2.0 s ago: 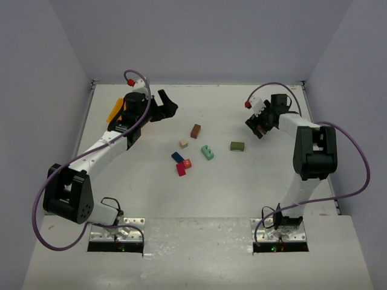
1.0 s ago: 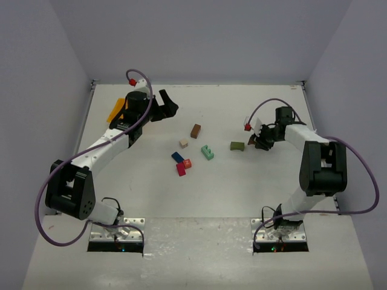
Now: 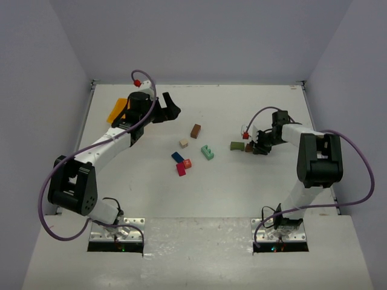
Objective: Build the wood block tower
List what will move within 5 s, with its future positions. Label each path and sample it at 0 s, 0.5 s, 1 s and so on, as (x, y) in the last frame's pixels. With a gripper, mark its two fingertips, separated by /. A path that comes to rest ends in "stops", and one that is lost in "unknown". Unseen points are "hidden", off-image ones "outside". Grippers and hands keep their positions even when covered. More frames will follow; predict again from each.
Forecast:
robot's left gripper: (162, 112)/(179, 110) (165, 110)/(182, 109) (165, 110)/(182, 109) (166, 109)/(183, 109) (167, 110)/(184, 110) (167, 110)/(184, 111) (161, 110)/(179, 110) (154, 116)/(172, 114) (152, 119)/(170, 116) stops
robot's right gripper: (253, 152)/(254, 148) (252, 151)/(253, 147) (251, 151)/(252, 147) (251, 152)/(251, 147) (249, 155)/(251, 143) (251, 158)/(253, 140) (244, 140)/(249, 119) (211, 131)/(226, 115) (206, 160)/(222, 146) (204, 160)/(219, 147) (204, 162)/(220, 149)

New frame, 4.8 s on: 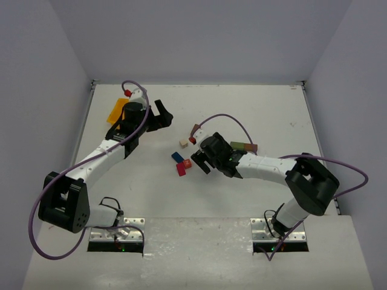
brown rectangular block: (195, 131) (195, 131) (195, 131) (195, 131) (195, 131) (195, 131) (195, 131) hidden hidden (201, 138) (201, 141)
robot's left gripper: (153, 119)/(171, 116) (154, 121)/(172, 118) (161, 123)/(178, 122) (179, 121)/(196, 125) (185, 128)/(201, 134) (186, 127)/(203, 133) (188, 129)/(202, 135) (193, 132)/(197, 134) (191, 137)/(195, 139) (200, 139)/(202, 144) (201, 143)/(203, 148)
robot's right gripper: (204, 162)/(220, 149) (205, 162)/(220, 149) (210, 159)/(227, 149) (224, 159)/(244, 154) (229, 165)/(249, 160) (232, 166)/(252, 162) (233, 168)/(253, 163) (234, 167)/(254, 163) (232, 165)/(252, 161) (212, 148)/(230, 147) (201, 142)/(213, 143)

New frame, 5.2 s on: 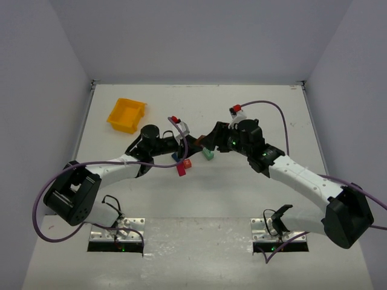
robot's left gripper: (201, 143)/(202, 148) (201, 142)/(203, 147) (198, 134)/(205, 154) (178, 119)/(195, 128) (171, 118)/(190, 124) (171, 118)/(190, 123) (171, 118)/(190, 123) (171, 118)/(190, 124) stops
robot's right gripper: (200, 140)/(210, 141) (200, 138)/(204, 138) (208, 134)/(212, 135) (245, 135)/(251, 137) (247, 138)/(252, 140) (242, 135)/(248, 136) (243, 133)/(249, 135) (244, 136)/(249, 137) stops

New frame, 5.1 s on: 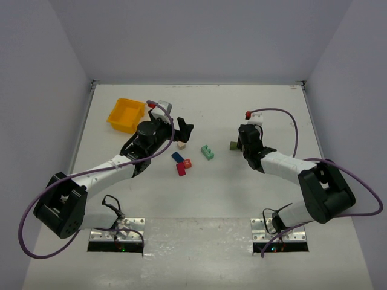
red-orange cube: (187, 164) (187, 164) (187, 164) (187, 164) (187, 164) hidden (187, 164) hidden hidden hidden (242, 111)
robot's left gripper: (174, 118)/(192, 125) (174, 119)/(193, 126) (174, 119)/(193, 126) (174, 119)/(193, 126) (171, 120)/(190, 125) (145, 120)/(163, 115) (149, 124)/(166, 119) (150, 124)/(167, 120) (152, 125)/(168, 121) (152, 125)/(169, 121) (152, 120)/(169, 117)
robot's right gripper: (242, 138)/(248, 138) (242, 137)/(248, 138) (241, 138)/(250, 139) (235, 136)/(255, 138) (216, 145)/(235, 139) (192, 169)/(209, 159) (188, 170)/(206, 161) (182, 167)/(195, 161) (183, 163)/(189, 161) (184, 150)/(188, 147) (232, 114)/(235, 109)

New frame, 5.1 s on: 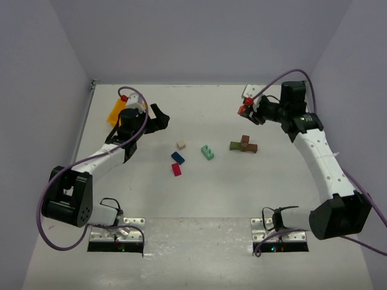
red-orange cube: (242, 111) (266, 133) (262, 143) (257, 143) (258, 143) (255, 144) stops
robot's left gripper: (151, 120)/(168, 118) (150, 117)/(168, 116) (155, 113)/(172, 113) (156, 111)/(173, 111) (157, 111)/(174, 111) (157, 110)/(174, 111) (158, 111)/(174, 112) (159, 111)/(175, 113) (161, 111)/(177, 114) stops
robot's right gripper: (241, 113)/(243, 108) (266, 136)/(267, 132) (260, 145)/(261, 141) (255, 146)/(256, 142) (256, 146)/(257, 142) (251, 147)/(252, 144) (252, 147)/(253, 143) (253, 146)/(254, 142) (253, 147)/(253, 143) stops

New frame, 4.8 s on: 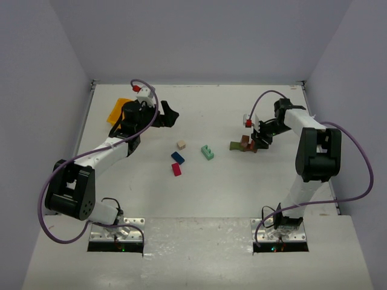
robot's left gripper: (162, 111)/(178, 115) (162, 111)/(179, 115) (163, 111)/(180, 115) (163, 111)/(180, 116) (164, 112)/(181, 116) (165, 112)/(182, 117) (166, 114)/(183, 119) (166, 115)/(184, 116) (168, 136)/(186, 132) (176, 142)/(188, 139) (178, 143)/(184, 142)
robot's right gripper: (252, 148)/(253, 141) (252, 150)/(254, 137) (253, 148)/(255, 134) (253, 149)/(255, 136) (253, 149)/(256, 135) (253, 149)/(256, 135) (254, 149)/(257, 131) (254, 133)/(263, 114) (250, 113)/(271, 114) (262, 144)/(283, 151) (266, 144)/(287, 152)

